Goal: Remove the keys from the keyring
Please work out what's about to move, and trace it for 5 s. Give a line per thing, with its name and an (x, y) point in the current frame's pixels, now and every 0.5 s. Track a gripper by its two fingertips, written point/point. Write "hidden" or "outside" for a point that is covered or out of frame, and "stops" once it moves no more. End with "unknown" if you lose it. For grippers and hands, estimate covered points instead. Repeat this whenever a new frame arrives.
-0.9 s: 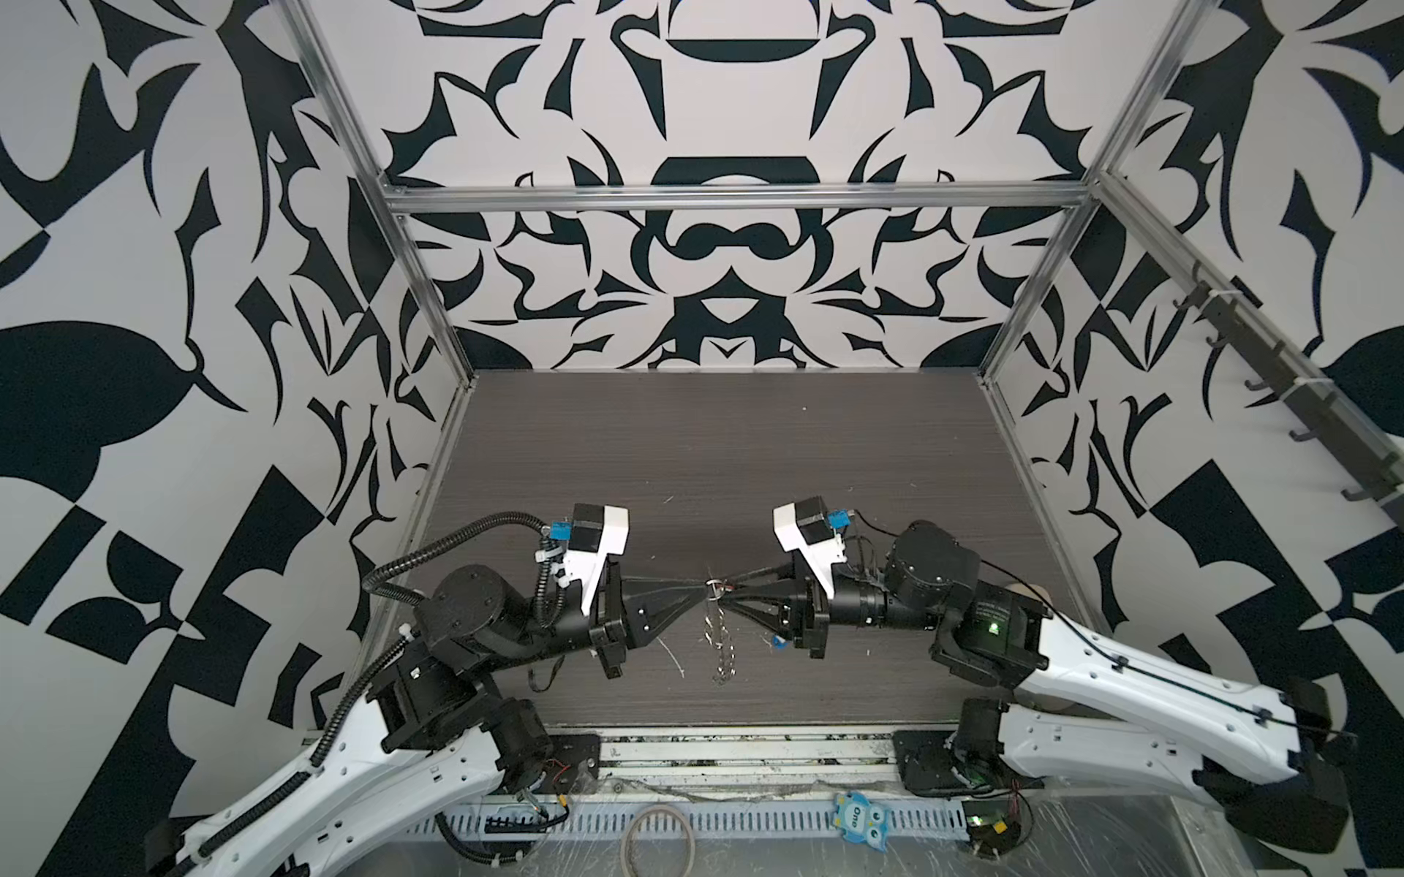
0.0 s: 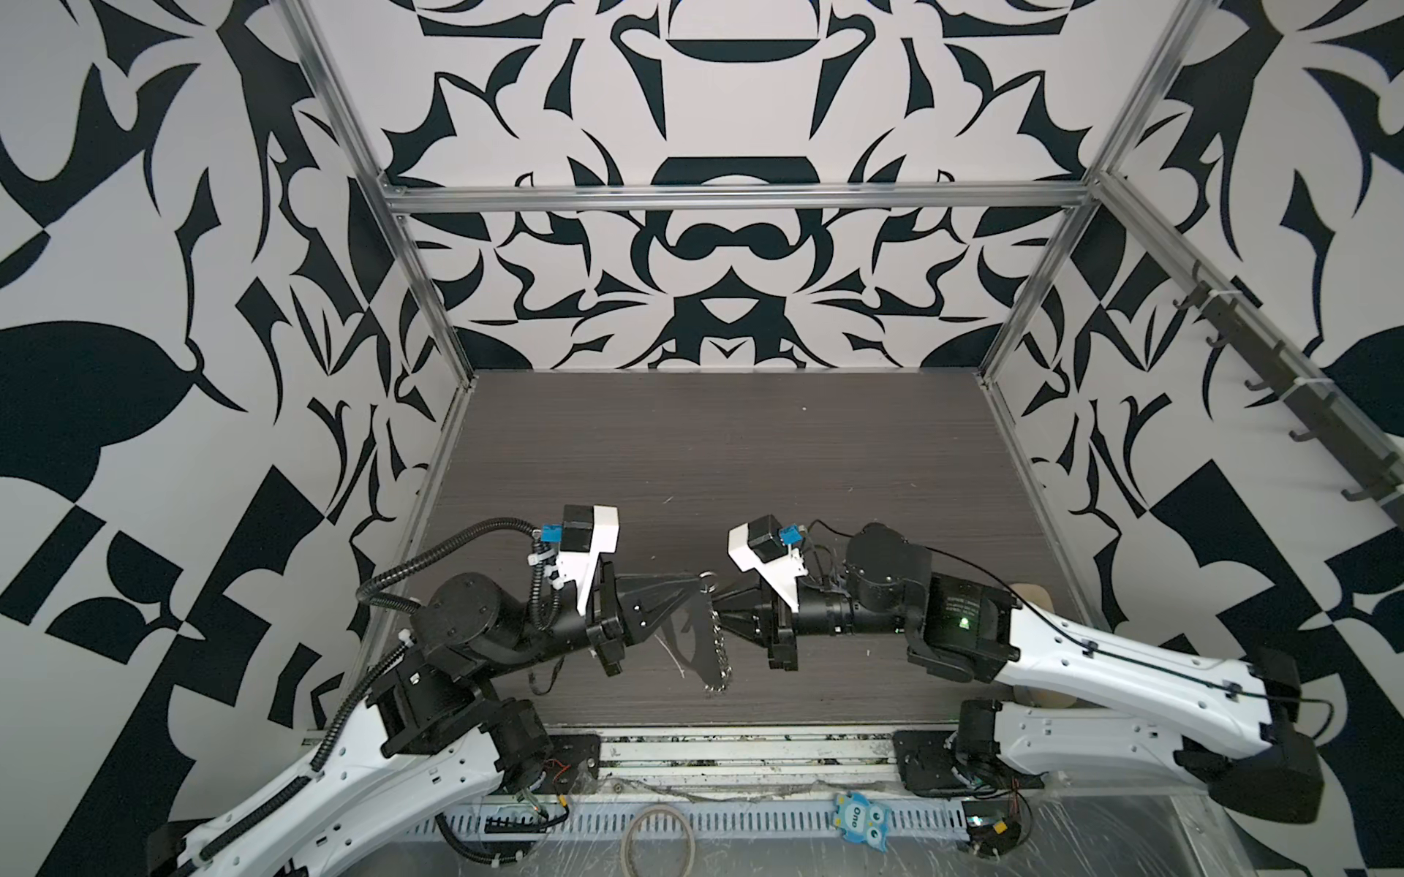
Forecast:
metal keyring plate with small rings: (695, 634) (697, 614) (690, 604) (673, 600) (664, 592) (667, 588) (675, 575) (681, 571) (673, 599) stops
left gripper: (702, 577)/(702, 583) (677, 574)/(677, 581) (674, 569)/(674, 576) (669, 562)/(669, 569) (666, 553)/(667, 560) (669, 550)/(669, 557) (648, 539)/(668, 564) (627, 531)/(662, 571) (610, 535)/(645, 574) (608, 521)/(659, 542) (507, 458)/(558, 468)
right gripper: (713, 592)/(715, 614) (740, 582)/(739, 591) (746, 595)/(743, 603) (732, 575)/(717, 607) (712, 556)/(685, 606) (687, 557)/(665, 592) (688, 554)/(678, 574) (687, 557)/(687, 563) (671, 574)/(669, 581) (712, 529)/(737, 569) (768, 526)/(784, 574)

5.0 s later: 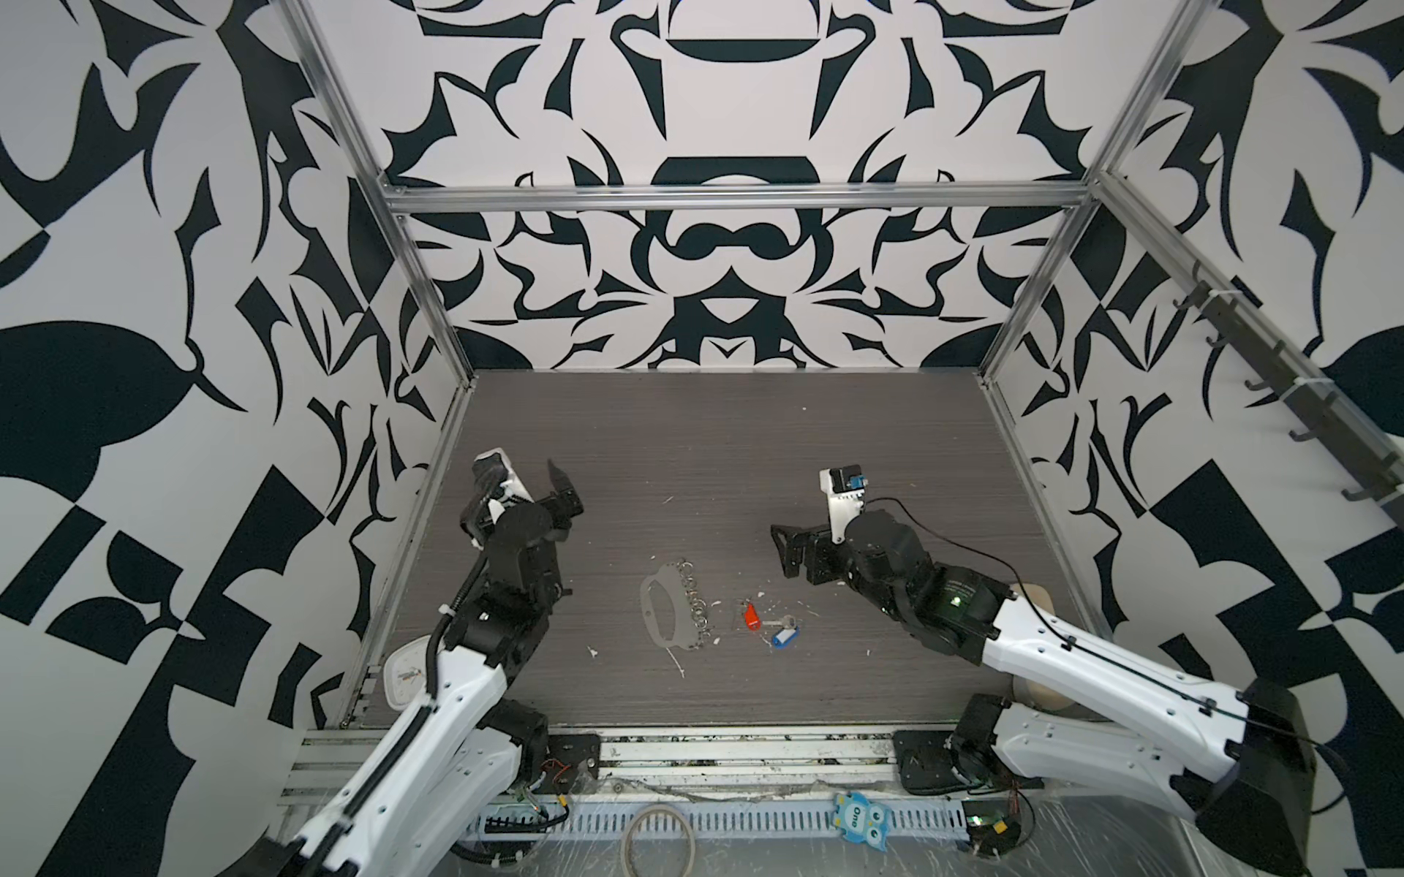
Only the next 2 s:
left gripper: (500, 454)/(551, 463) (524, 458)/(557, 498) (506, 448)/(551, 485) stops
right gripper: (772, 526)/(788, 574) (805, 515)/(816, 568) (882, 487)/(875, 531) (884, 496)/(879, 535) (886, 504)/(882, 539)

